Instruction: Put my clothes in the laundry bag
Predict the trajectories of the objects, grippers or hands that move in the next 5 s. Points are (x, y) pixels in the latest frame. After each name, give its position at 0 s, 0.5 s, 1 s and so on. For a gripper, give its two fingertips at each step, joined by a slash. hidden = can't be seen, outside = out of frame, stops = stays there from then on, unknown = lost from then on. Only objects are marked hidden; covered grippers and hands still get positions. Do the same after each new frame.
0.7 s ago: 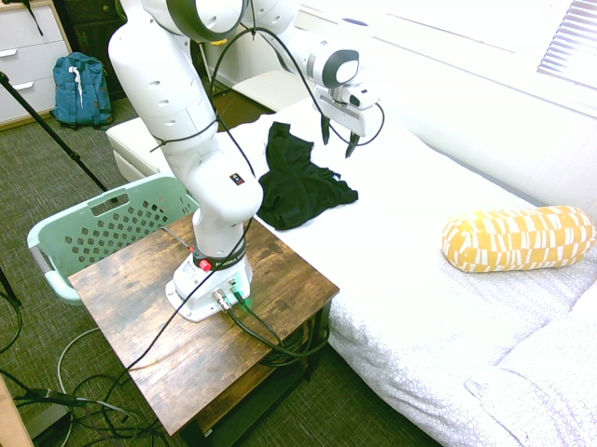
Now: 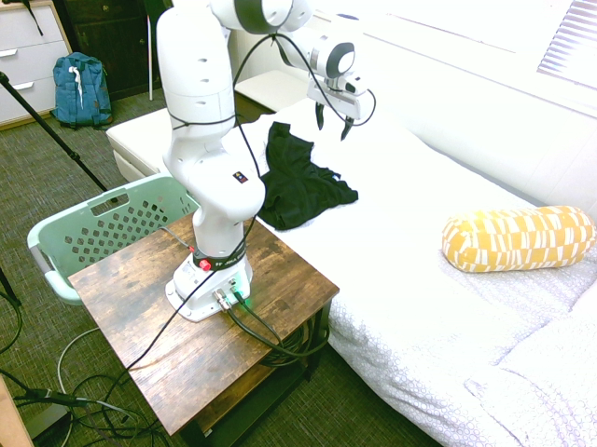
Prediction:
black garment: (298, 182) (298, 182) (298, 182) (298, 182) (298, 182) (298, 182) (298, 182) (298, 181) (296, 178) (284, 168) (244, 165)
robot gripper: (320, 129)/(341, 141) (319, 146)/(340, 156) (317, 163)/(338, 172) (316, 179)/(336, 186) (313, 186)/(333, 192) (316, 189)/(329, 193) (320, 190)/(325, 192) (320, 188)/(325, 190) (316, 169)/(321, 170) (289, 128)/(294, 129) (231, 122)/(236, 122)

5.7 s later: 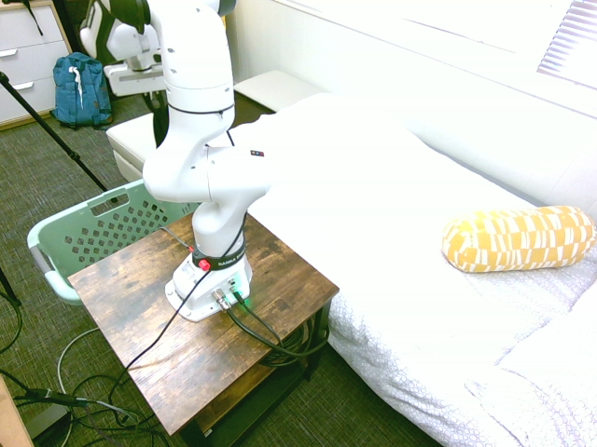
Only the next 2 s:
black garment: (190, 162) (169, 201) (143, 224) hidden hidden
robot gripper: (155, 114)/(160, 113) (131, 173)/(138, 171) (127, 183)/(134, 181) (173, 158)/(190, 159) (219, 134)/(246, 138)

